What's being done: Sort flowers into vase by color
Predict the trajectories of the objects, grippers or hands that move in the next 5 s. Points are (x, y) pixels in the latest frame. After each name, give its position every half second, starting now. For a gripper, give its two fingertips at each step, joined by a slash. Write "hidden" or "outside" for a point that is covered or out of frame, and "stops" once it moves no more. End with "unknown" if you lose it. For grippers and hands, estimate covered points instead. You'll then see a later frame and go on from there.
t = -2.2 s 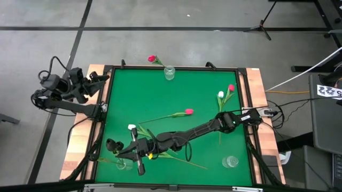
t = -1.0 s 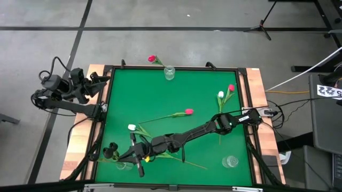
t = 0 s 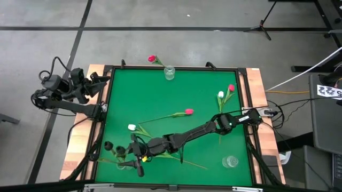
pink tulip: (171, 116) (171, 116) (171, 116) (171, 116) (171, 116) (171, 116) (171, 116) (170, 115) (170, 113) (170, 107) (169, 101)
robot's left gripper: (111, 78)/(108, 83) (116, 84)/(114, 90) (119, 96)/(120, 102) (129, 110)/(131, 118) (136, 122)/(134, 130) (141, 119)/(139, 127) (143, 115)/(142, 123) (143, 113)/(143, 121) (143, 112)/(144, 120) (148, 109)/(148, 115) (150, 100)/(149, 105)
robot's right gripper: (119, 164)/(118, 156) (130, 155)/(130, 147) (151, 141)/(152, 133) (170, 131)/(170, 123) (176, 137)/(174, 131) (172, 121)/(172, 115) (168, 119)/(167, 113) (173, 118)/(172, 112) (172, 114)/(172, 114) (172, 109)/(172, 109) (174, 93)/(174, 93)

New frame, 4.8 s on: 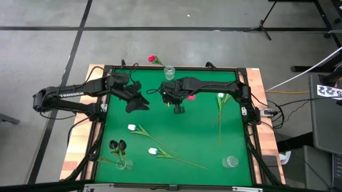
pink tulip: (171, 101) (167, 100) (163, 99) (161, 98) (161, 99) (162, 98) (165, 87) (163, 66) (165, 62) (174, 61) (175, 59)
robot's left gripper: (150, 104)/(149, 109) (151, 100)/(149, 103) (158, 103)/(156, 106) (159, 103)/(157, 106) (159, 104)/(159, 104) (160, 102)/(160, 102) (162, 94)/(162, 94) (162, 71)/(162, 71) (170, 67)/(170, 67) (174, 60)/(174, 60) (178, 57)/(178, 58)
robot's right gripper: (174, 100)/(173, 99) (172, 95)/(172, 94) (168, 96)/(167, 95) (165, 95)/(164, 95) (165, 97)/(164, 96) (166, 100)/(163, 93) (171, 88)/(172, 77) (175, 91)/(178, 80) (180, 95)/(183, 84) (191, 93)/(195, 82) (194, 94)/(199, 83)

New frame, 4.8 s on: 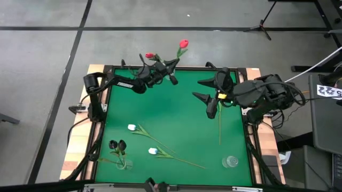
pink tulip: (176, 60) (174, 57) (179, 61) (177, 60) (172, 55) (171, 52) (170, 51) (171, 52) (170, 52) (171, 53) (173, 54)
robot's left gripper: (179, 59)/(179, 59) (176, 55)/(176, 55) (183, 60)/(183, 60) (182, 63)/(182, 63) (175, 58)/(175, 58) (172, 53)/(172, 53) (172, 51)/(172, 51) (173, 54)/(173, 54) (172, 54)/(172, 54) (174, 52)/(174, 52) (176, 56)/(176, 56)

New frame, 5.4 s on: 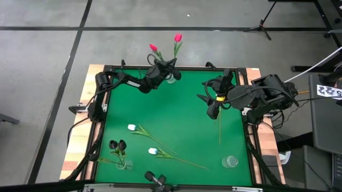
pink tulip: (175, 55) (173, 58) (172, 59) (174, 61) (176, 63) (178, 62) stops
robot's left gripper: (177, 58)/(177, 58) (173, 61)/(173, 61) (174, 64)/(175, 65) (174, 65)/(175, 65) (175, 65)/(177, 66) (174, 63)/(179, 68) (175, 62)/(181, 67) (178, 64)/(183, 70) (179, 68)/(183, 74) (182, 72)/(185, 78) (182, 72)/(185, 78)
robot's right gripper: (197, 95)/(202, 84) (198, 95)/(203, 85) (198, 96)/(203, 85) (199, 97)/(203, 86) (199, 98)/(203, 87) (201, 96)/(206, 86) (204, 89)/(212, 83) (208, 108)/(217, 104) (218, 114)/(226, 113) (215, 103)/(223, 103) (214, 106)/(221, 105)

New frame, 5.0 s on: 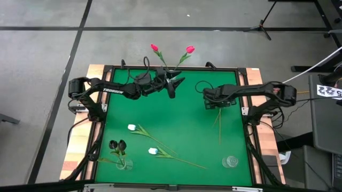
white tulip: (220, 113) (219, 114) (214, 107) (208, 100) (198, 91) (187, 90) (182, 93) (182, 93) (186, 95) (191, 101) (196, 107)
robot's left gripper: (182, 72)/(185, 78) (182, 72)/(185, 78) (182, 72)/(185, 78) (184, 77)/(186, 82) (186, 86)/(186, 90) (186, 85)/(186, 89) (187, 90)/(186, 93) (187, 91)/(187, 92) (189, 94)/(189, 94) (197, 99)/(197, 100) (203, 113)/(203, 113)
robot's right gripper: (214, 106)/(221, 105) (216, 107)/(219, 107) (215, 105)/(215, 105) (208, 89)/(208, 89) (197, 80)/(197, 79) (186, 84)/(186, 84) (182, 86)/(182, 86) (181, 89)/(183, 88) (197, 101)/(198, 98) (215, 123)/(214, 118) (228, 123)/(229, 118)

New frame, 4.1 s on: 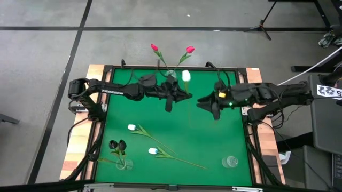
white tulip: (188, 95) (192, 102) (197, 108) (200, 114) (200, 114) (200, 114) (205, 115) (215, 117) (226, 120) (235, 127) (244, 136)
robot's left gripper: (192, 96)/(192, 96) (198, 101)/(197, 102) (204, 113)/(204, 114) (205, 116)/(205, 117) (205, 117)/(205, 117) (205, 117)/(205, 117) (205, 116)/(205, 117) (204, 114)/(204, 119) (202, 119)/(201, 127) stops
robot's right gripper: (197, 106)/(198, 102) (222, 120)/(222, 116) (225, 123)/(226, 118) (212, 120)/(213, 114) (202, 124)/(203, 118) (198, 122)/(199, 116) (198, 118)/(198, 117) (202, 113)/(202, 113) (222, 116)/(222, 116) (230, 134)/(230, 134) (240, 141)/(240, 141)

